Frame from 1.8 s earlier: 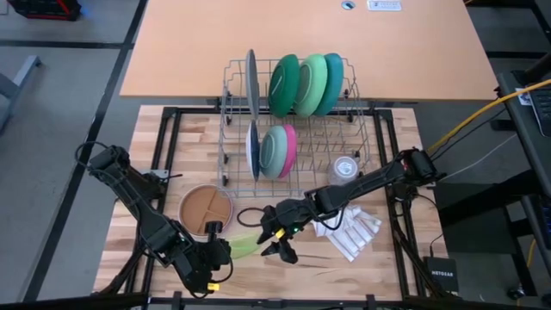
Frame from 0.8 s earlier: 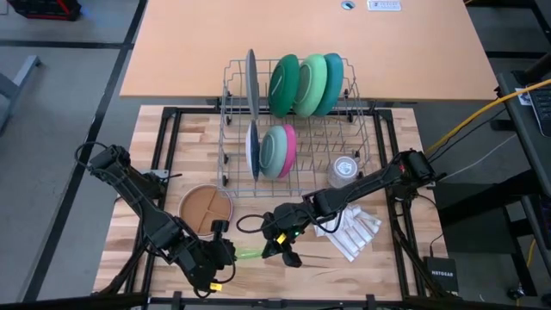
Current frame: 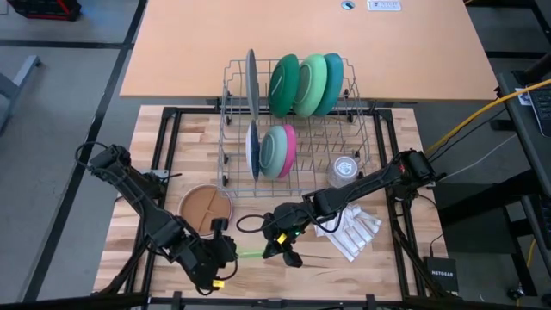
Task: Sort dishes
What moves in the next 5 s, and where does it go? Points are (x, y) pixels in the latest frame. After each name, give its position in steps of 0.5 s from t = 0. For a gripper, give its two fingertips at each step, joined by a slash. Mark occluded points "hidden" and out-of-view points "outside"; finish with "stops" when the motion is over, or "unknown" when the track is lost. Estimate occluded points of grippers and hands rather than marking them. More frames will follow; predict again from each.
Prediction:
translucent green plate: (240, 254) (239, 249) (247, 219) (255, 189) (300, 160) (342, 137) (341, 143) (339, 148) (337, 150) (336, 152) (333, 154)
robot's left gripper: (239, 254)/(239, 255) (248, 230)/(248, 241) (233, 220)/(232, 229) (234, 202)/(233, 212) (227, 187)/(228, 196) (224, 188)/(226, 197) (223, 192)/(225, 200) (226, 194)/(228, 202) stops
robot's right gripper: (263, 257)/(263, 256) (262, 253)/(262, 253) (258, 241)/(258, 241) (275, 203)/(275, 202) (320, 158)/(320, 158) (353, 135)/(353, 135) (345, 152)/(345, 152) (345, 151)/(345, 151) (343, 151)/(343, 151) (341, 153)/(341, 153) (338, 159)/(338, 159)

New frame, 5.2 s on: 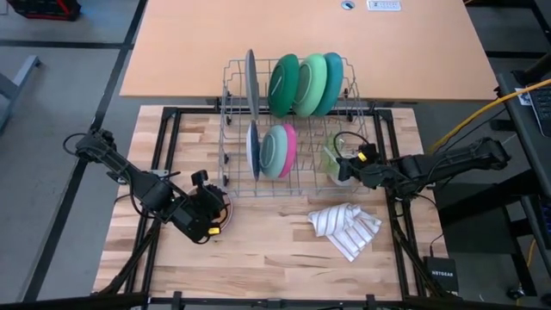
robot's left gripper: (227, 194)/(229, 203) (227, 194)/(229, 203) (227, 194)/(229, 203) (219, 215)/(220, 224) (207, 228)/(210, 236) (208, 229)/(210, 236) (208, 229)/(210, 236) (209, 229)/(210, 237) (209, 229)/(210, 236) (207, 229)/(209, 236) (209, 233)/(209, 234)
robot's right gripper: (337, 159)/(337, 159) (336, 158)/(340, 157) (346, 153)/(351, 152) (330, 173)/(332, 172) (304, 199)/(307, 196) (300, 218)/(301, 214) (301, 223)/(301, 219) stops

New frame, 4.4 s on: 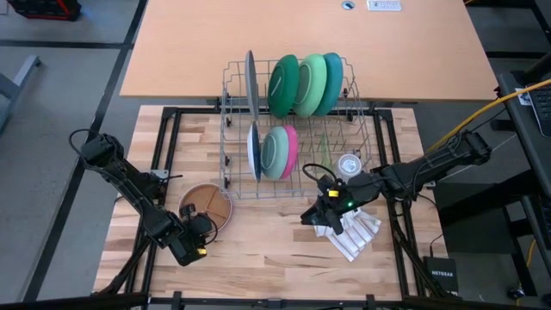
brown divided plate: (206, 208) (205, 209) (205, 211) (212, 222) (221, 234) (224, 235) stops
white plate: (206, 208) (206, 210) (206, 212) (213, 223) (222, 235) (225, 237) stops
purple plate: (206, 211) (206, 211) (206, 211) (209, 213) (216, 216) (217, 217) (217, 217) (219, 218) stops
robot's left gripper: (207, 228)/(209, 236) (208, 232)/(209, 233) (210, 236)/(210, 236) (217, 249)/(217, 249) (222, 260)/(222, 261) stops
robot's right gripper: (302, 223)/(301, 219) (302, 224)/(301, 219) (296, 227)/(297, 223) (278, 239)/(278, 233) (266, 245)/(266, 238) (262, 245)/(259, 237) (249, 239)/(246, 232) (253, 244)/(249, 238) (252, 240)/(248, 233) (258, 242)/(253, 236) (249, 235)/(244, 229)

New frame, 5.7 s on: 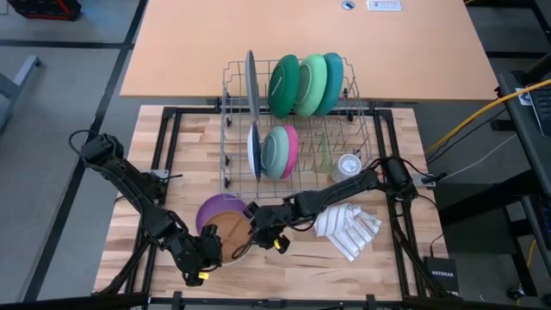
brown divided plate: (226, 238) (226, 238) (225, 236) (230, 228) (232, 226) (237, 223) (236, 223) (232, 224) (231, 228) (231, 234) (232, 235)
white plate: (226, 239) (226, 239) (225, 237) (230, 229) (232, 226) (236, 222) (235, 220) (232, 220) (230, 223) (228, 226) (228, 226)
purple plate: (222, 219) (229, 223) (232, 225) hidden hidden hidden hidden hidden hidden hidden hidden
robot's left gripper: (221, 264)/(221, 264) (221, 264)/(221, 264) (219, 259)/(219, 261) (219, 256)/(218, 263) (206, 237)/(205, 243) (213, 232)/(211, 238) (219, 234)/(217, 239) (221, 242)/(221, 242) (221, 250)/(221, 250) (218, 258)/(218, 259) (218, 259)/(218, 259)
robot's right gripper: (253, 240)/(248, 234) (250, 239)/(248, 237) (249, 235)/(249, 235) (249, 235)/(249, 235) (249, 236)/(249, 235) (250, 236)/(249, 235) (250, 236)/(249, 235) (249, 233)/(248, 233) (251, 241)/(250, 240) (240, 246)/(240, 245) (235, 253)/(234, 241)

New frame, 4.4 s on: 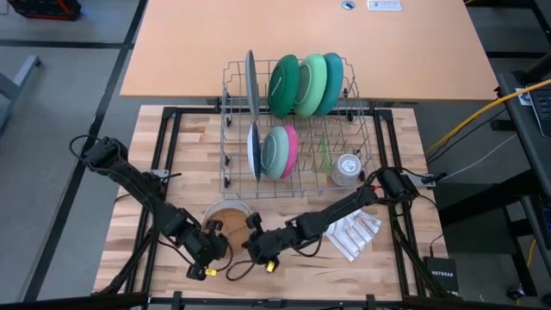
brown divided plate: (231, 233) (232, 235) (232, 237) (233, 238) (234, 238) (234, 238) (236, 239) (239, 240) (243, 240) (243, 238) (240, 235)
robot's left gripper: (219, 257)/(219, 257) (218, 259)/(218, 259) (220, 262)/(220, 262) (220, 262)/(220, 262) (220, 262)/(220, 262) (220, 262)/(220, 262) (224, 265)/(224, 265) (227, 262)/(227, 262) (228, 261)/(227, 263) (230, 258)/(230, 264) (225, 242)/(224, 249)
robot's right gripper: (244, 244)/(244, 243) (234, 252)/(233, 242) (245, 257)/(244, 245) (252, 260)/(250, 250) (251, 256)/(251, 256) (249, 259)/(248, 254) (250, 261)/(248, 251) (254, 264)/(252, 260) (254, 265)/(253, 263) (253, 264)/(253, 263) (246, 264)/(246, 263)

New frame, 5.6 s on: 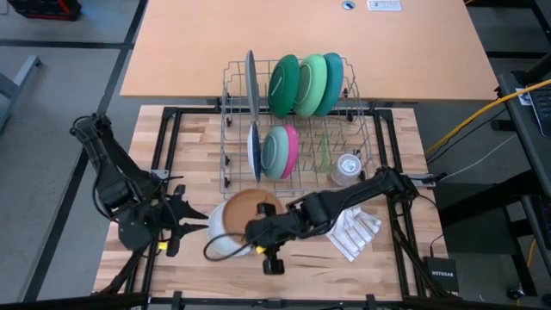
brown divided plate: (253, 217) (280, 188) (325, 153) (363, 142) (372, 146) (362, 156) (345, 183) (326, 173) (307, 163) (327, 150) (340, 143)
robot's left gripper: (209, 219)/(209, 226) (213, 224)/(213, 231) (218, 225)/(219, 231) (220, 225)/(221, 231) (220, 221)/(222, 227) (225, 209)/(227, 216) (228, 203)/(230, 209) stops
robot's right gripper: (251, 248)/(251, 247) (273, 220)/(273, 219) (313, 179)/(314, 178) (351, 163)/(351, 162) (364, 156)/(364, 156) (359, 159)/(359, 159) (345, 179)/(345, 179) (304, 226)/(304, 225) (314, 185)/(314, 184) (339, 168)/(339, 167) (350, 163)/(350, 162)

